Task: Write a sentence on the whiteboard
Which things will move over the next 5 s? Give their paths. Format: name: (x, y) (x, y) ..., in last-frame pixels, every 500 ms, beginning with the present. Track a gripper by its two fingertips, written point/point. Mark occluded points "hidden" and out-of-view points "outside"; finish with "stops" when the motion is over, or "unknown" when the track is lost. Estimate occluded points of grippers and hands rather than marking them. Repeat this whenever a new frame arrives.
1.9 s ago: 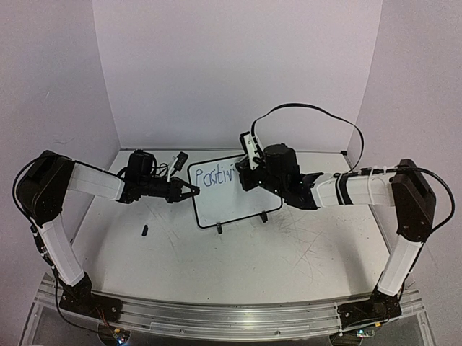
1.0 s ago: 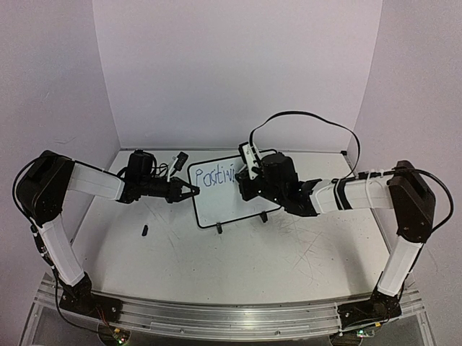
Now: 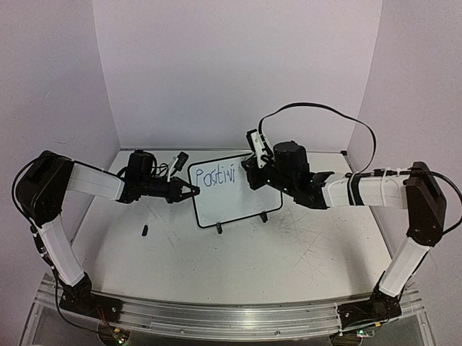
blue-ink marker: (245, 164) (245, 163) (243, 161) (242, 161) (241, 163) (242, 168) (244, 175) (242, 172) (240, 166) (242, 166) (249, 164)
right gripper: (242, 164)/(245, 161) (242, 163)/(245, 160) (240, 160)/(243, 158) (240, 160)/(243, 157) (239, 163)/(242, 160) (240, 168)/(243, 165) (241, 175)/(244, 172) (239, 172)/(242, 169) (238, 166)/(240, 163) (239, 165)/(242, 162) (246, 164)/(249, 161)

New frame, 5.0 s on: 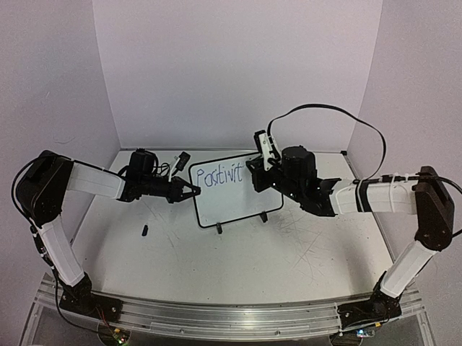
blue-ink marker: (249, 164) (248, 166) (248, 169) (248, 168) (248, 165) (249, 165) (251, 171) (252, 166) (253, 168) (252, 175) (250, 181)
right gripper: (246, 164)/(249, 161) (246, 166)/(248, 163) (245, 168)/(248, 166) (245, 168)/(248, 165) (245, 164)/(248, 162) (246, 165)/(249, 162) (248, 170)/(251, 167) (250, 165)/(253, 162) (250, 167)/(253, 164) (249, 174)/(252, 171) (247, 181)/(250, 178)

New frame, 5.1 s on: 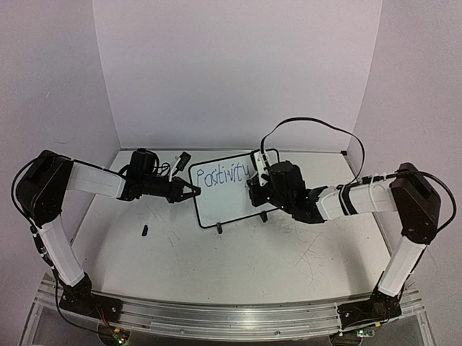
blue-ink marker: (250, 183) (252, 170) (239, 174) (217, 189) (209, 193) (207, 192) (210, 193) (213, 196) (210, 195) stops
right gripper: (247, 182)/(250, 180) (249, 169)/(252, 166) (235, 174)/(238, 171) (213, 189)/(215, 186) (206, 193)/(208, 190) (204, 192)/(206, 189) (206, 193)/(208, 190) (209, 196)/(212, 192) (207, 195)/(209, 191) stops

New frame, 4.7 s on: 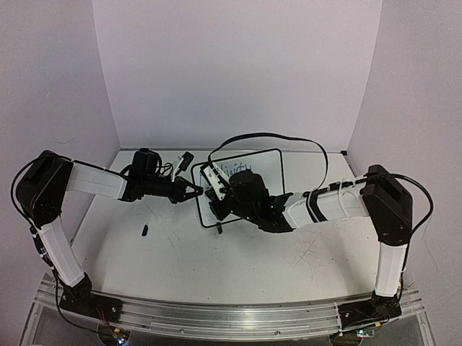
blue-ink marker: (208, 194) (207, 195) (209, 198) (210, 200) (212, 203) (214, 201) (216, 202) (216, 204) (213, 204) (219, 198) (222, 193)
right gripper: (205, 194)/(207, 190) (204, 195)/(207, 192) (206, 198)/(209, 194) (207, 201)/(210, 197) (209, 203)/(212, 200) (212, 202)/(214, 198) (213, 202)/(216, 199) (213, 204)/(216, 201) (210, 204)/(213, 201) (216, 198)/(218, 194) (219, 193)/(222, 190)

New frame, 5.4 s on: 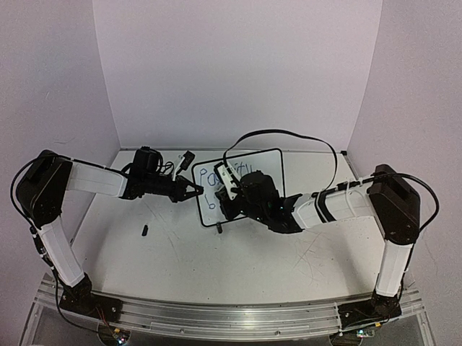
blue-ink marker: (218, 195) (218, 196) (219, 197) (220, 200) (221, 201) (224, 197) (226, 194) (227, 193) (226, 193) (227, 195) (227, 197)
right gripper: (215, 195)/(218, 192) (216, 196)/(218, 193) (216, 197)/(219, 194) (217, 200)/(220, 197) (218, 201)/(221, 198) (221, 197)/(224, 194) (223, 194)/(226, 191) (223, 192)/(226, 189) (223, 193)/(226, 190) (224, 195)/(226, 192) (224, 197)/(227, 194)

